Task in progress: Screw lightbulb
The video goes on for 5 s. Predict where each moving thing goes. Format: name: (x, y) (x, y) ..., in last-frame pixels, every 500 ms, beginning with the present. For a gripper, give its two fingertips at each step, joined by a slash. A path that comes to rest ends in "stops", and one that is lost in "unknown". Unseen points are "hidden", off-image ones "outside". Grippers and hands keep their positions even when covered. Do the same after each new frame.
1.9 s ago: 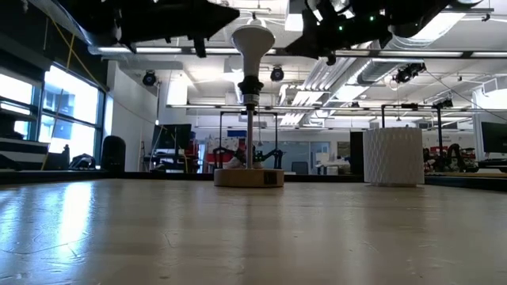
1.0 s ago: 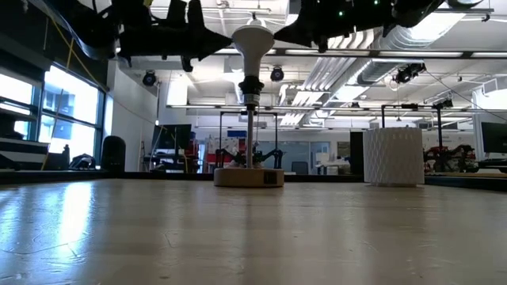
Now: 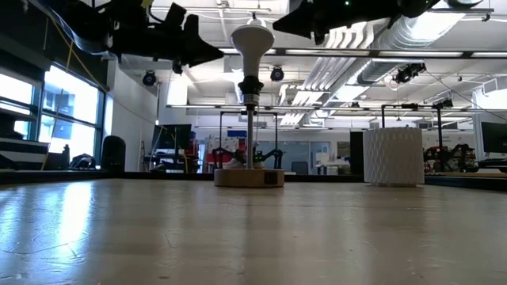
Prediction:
robot's left gripper: (224, 55)/(224, 55) (235, 19)/(235, 19) (222, 36)/(222, 36) (237, 28)/(237, 28) (228, 43)/(228, 43) (238, 32)/(238, 32) (230, 37)/(230, 37) (232, 42)/(232, 42) (242, 18)/(242, 18) (229, 48)/(229, 48) (241, 19)/(241, 19)
robot's right gripper: (275, 30)/(275, 30) (277, 50)/(277, 50) (284, 24)/(284, 24) (272, 40)/(272, 40) (284, 41)/(284, 41) (274, 45)/(274, 45) (282, 42)/(282, 42) (276, 36)/(276, 36) (282, 51)/(282, 51) (279, 25)/(279, 25) (275, 46)/(275, 46)

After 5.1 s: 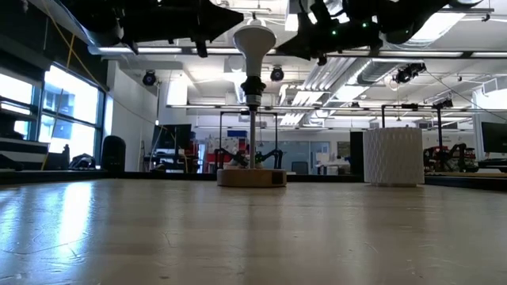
white light bulb: (254, 49) (255, 49) (255, 49) (255, 49) (255, 49) (248, 52) stops
robot's left gripper: (243, 18)/(243, 18) (222, 46)/(222, 46) (235, 39)/(235, 39) (234, 25)/(234, 25) (226, 66)/(226, 66) (239, 38)/(239, 38) (231, 27)/(231, 27) (225, 47)/(225, 47) (229, 38)/(229, 38) (219, 56)/(219, 56) (214, 55)/(214, 55)
robot's right gripper: (278, 49)/(278, 49) (287, 28)/(287, 28) (275, 32)/(275, 32) (288, 44)/(288, 44) (282, 18)/(282, 18) (275, 42)/(275, 42) (279, 49)/(279, 49) (269, 32)/(269, 32) (270, 54)/(270, 54) (282, 67)/(282, 67) (281, 58)/(281, 58)

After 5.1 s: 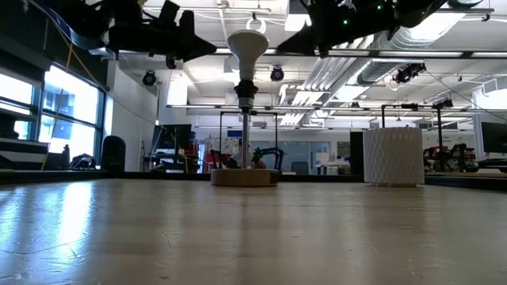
robot's left gripper: (216, 51)/(216, 51) (226, 44)/(226, 44) (232, 21)/(232, 21) (221, 44)/(221, 44) (232, 33)/(232, 33) (220, 46)/(220, 46) (206, 59)/(206, 59) (226, 73)/(226, 73) (233, 46)/(233, 46) (227, 51)/(227, 51) (226, 42)/(226, 42)
robot's right gripper: (280, 51)/(280, 51) (275, 37)/(275, 37) (279, 58)/(279, 58) (272, 28)/(272, 28) (268, 51)/(268, 51) (287, 31)/(287, 31) (293, 36)/(293, 36) (271, 35)/(271, 35) (266, 41)/(266, 41) (275, 53)/(275, 53) (262, 27)/(262, 27)

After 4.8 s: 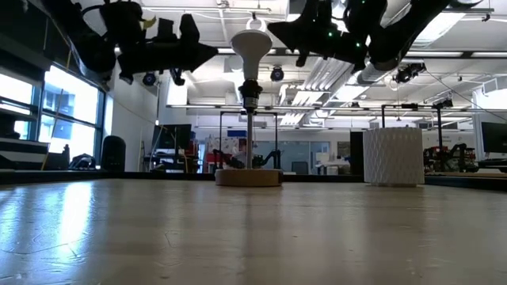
white light bulb: (251, 53) (251, 55) (250, 54) (251, 53) (250, 55) (256, 55) (262, 54) (266, 50) (262, 52) (258, 54) (257, 55)
lamp stand with round wooden base: (250, 143) (250, 142) (250, 143) (250, 143) (249, 143) (255, 144) (259, 143) (260, 141) (259, 142) stops
robot's left gripper: (217, 51)/(217, 51) (235, 30)/(235, 30) (230, 50)/(230, 50) (217, 58)/(217, 58) (231, 48)/(231, 48) (243, 26)/(243, 26) (227, 53)/(227, 53) (251, 38)/(251, 38) (243, 27)/(243, 27) (219, 45)/(219, 45) (235, 50)/(235, 50)
robot's right gripper: (269, 29)/(269, 29) (264, 36)/(264, 36) (280, 40)/(280, 40) (281, 45)/(281, 45) (266, 38)/(266, 38) (276, 56)/(276, 56) (277, 30)/(277, 30) (280, 52)/(280, 52) (307, 51)/(307, 51) (311, 39)/(311, 39) (277, 39)/(277, 39)

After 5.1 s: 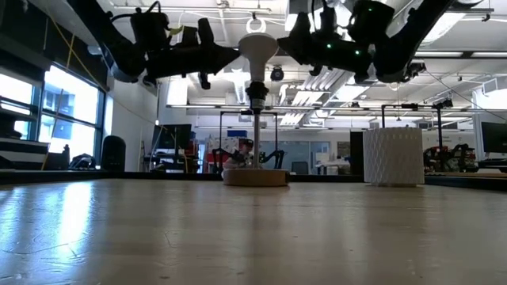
white light bulb: (257, 55) (260, 55) (261, 55) (261, 55) (260, 52) (263, 36) (287, 39) (319, 119) (330, 155) (337, 166) (348, 166)
robot's left gripper: (240, 53)/(240, 53) (242, 38)/(242, 38) (220, 58)/(220, 58) (224, 55)/(224, 55) (225, 54)/(225, 54) (226, 53)/(226, 53) (228, 72)/(228, 72) (233, 70)/(233, 70) (233, 75)/(233, 75) (233, 76)/(233, 76) (229, 71)/(229, 71)
robot's right gripper: (275, 42)/(275, 42) (280, 56)/(280, 56) (281, 79)/(282, 81) (262, 68)/(265, 77) (250, 61)/(253, 68) (249, 46)/(252, 51) (280, 45)/(280, 53) (322, 144)/(326, 150) (332, 183)/(338, 185) (330, 174)/(338, 178) (351, 137)/(356, 143)

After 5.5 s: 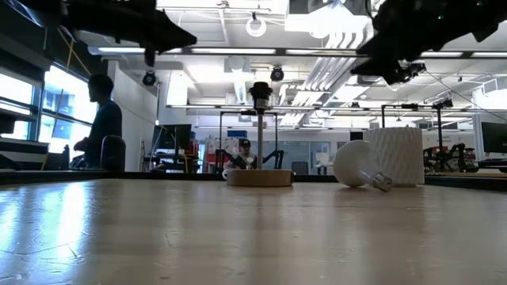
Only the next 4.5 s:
white light bulb: (359, 166) (402, 165) (451, 165) (477, 165) (483, 165) (456, 162) (384, 162) (336, 165) (330, 167) (331, 167)
robot's left gripper: (198, 43)/(198, 43) (168, 50)/(168, 50) (161, 60)/(161, 60) (147, 53)/(147, 53) (136, 60)/(136, 60) (136, 80)/(136, 80) (131, 88)/(131, 88) (98, 94)/(98, 94) stops
robot's right gripper: (357, 62)/(353, 79) (354, 47)/(345, 65) (362, 60)/(361, 60) (368, 61)/(368, 62) (373, 72)/(373, 72) (372, 99)/(372, 99) (376, 132)/(376, 132) (395, 121)/(395, 121) (448, 50)/(448, 50) (494, 23)/(494, 23)

